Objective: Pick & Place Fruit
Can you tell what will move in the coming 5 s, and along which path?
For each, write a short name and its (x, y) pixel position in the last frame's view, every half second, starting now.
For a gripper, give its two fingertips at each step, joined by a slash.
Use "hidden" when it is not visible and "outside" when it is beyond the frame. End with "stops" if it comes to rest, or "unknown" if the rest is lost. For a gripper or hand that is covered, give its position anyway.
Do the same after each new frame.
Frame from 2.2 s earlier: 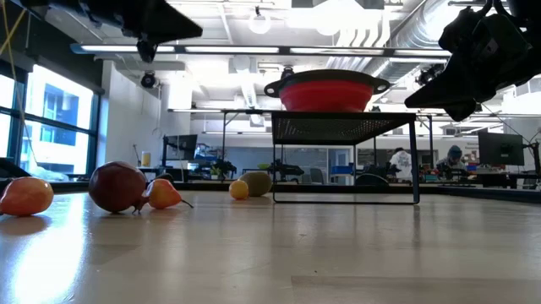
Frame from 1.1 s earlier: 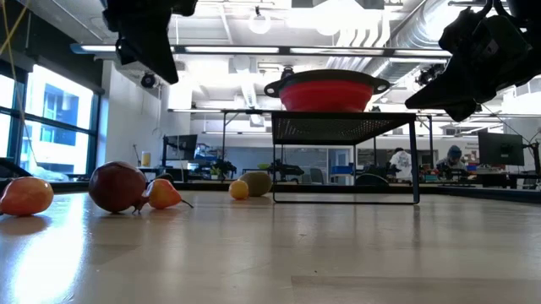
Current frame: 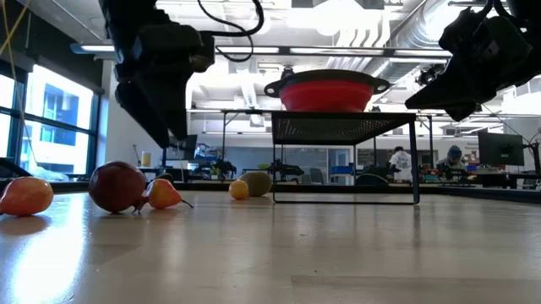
small red-orange pear: (163, 194) (163, 194) (163, 194) (163, 194) (163, 194) (163, 194) (163, 194) (163, 194) (163, 194) (164, 187) (186, 155)
robot's left gripper: (161, 124)/(175, 114) (171, 127)/(197, 114) (154, 149)/(178, 143) (153, 170)/(175, 168) (150, 172)/(170, 172) (150, 172)/(171, 172) (150, 172)/(171, 172) (152, 172)/(168, 172) (154, 172)/(166, 172) (156, 172)/(164, 172) (183, 128)/(189, 127)

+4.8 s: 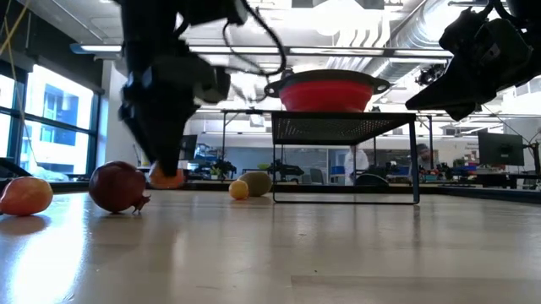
small red-orange pear: (166, 176) (216, 123) (266, 70) (306, 28) hidden hidden hidden hidden hidden hidden hidden
robot's left gripper: (158, 158)/(165, 157) (207, 85)/(211, 82) (290, 13)/(297, 6) (301, 15)/(308, 8) (303, 52)/(311, 48) (305, 80)/(314, 77) (308, 78)/(318, 74) (310, 60)/(326, 53) (282, 33)/(293, 28) (268, 25)/(277, 17) (288, 10)/(296, 0)

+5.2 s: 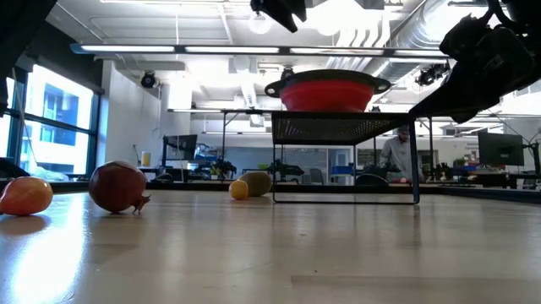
robot's left gripper: (291, 9)/outside (282, 24)/(290, 19) (263, 55)/(273, 57) (284, 54)/(297, 50) (289, 52)/(301, 47) (285, 49)/(295, 49) (236, 54)/(246, 55) (181, 57)/(188, 46) (166, 70)/(173, 55) stops

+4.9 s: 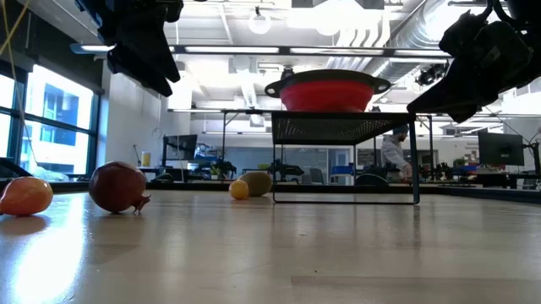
robot's left gripper: (167, 69)/(174, 54) (169, 69)/(176, 54) (173, 66)/(178, 51) (187, 53)/(185, 39) (195, 56)/(191, 45) (191, 74)/(179, 63) (168, 110)/(155, 106) (164, 114)/(151, 108) (148, 119)/(137, 107) (140, 118)/(129, 99) (157, 118)/(152, 100)

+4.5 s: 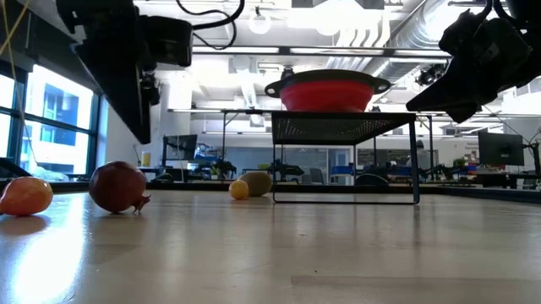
dark red pomegranate: (118, 187) (118, 187) (118, 187) (118, 187) (118, 187) (118, 187) (118, 187) (120, 187) (126, 186) (139, 181) (156, 170)
robot's left gripper: (140, 118)/(129, 99) (157, 118)/(152, 100) (146, 158)/(140, 141) (133, 161)/(116, 142) (133, 165)/(118, 151) (126, 172)/(110, 158) (126, 175)/(110, 162) (124, 185)/(106, 178) (121, 185)/(108, 181) (120, 185)/(112, 183) (129, 179)/(124, 174)

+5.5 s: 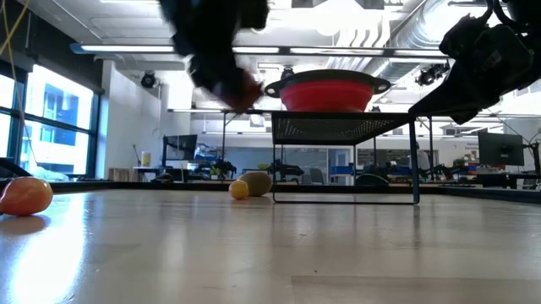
dark red pomegranate: (241, 90) (296, 29) (313, 19) (332, 29) (339, 46) hidden hidden hidden hidden hidden hidden
robot's left gripper: (226, 98)/(226, 82) (296, 15)/(306, 2) (314, 8)/outside (329, 19)/(340, 6) (338, 33)/(351, 24) (333, 56)/(347, 49) (331, 74)/(345, 69) stops

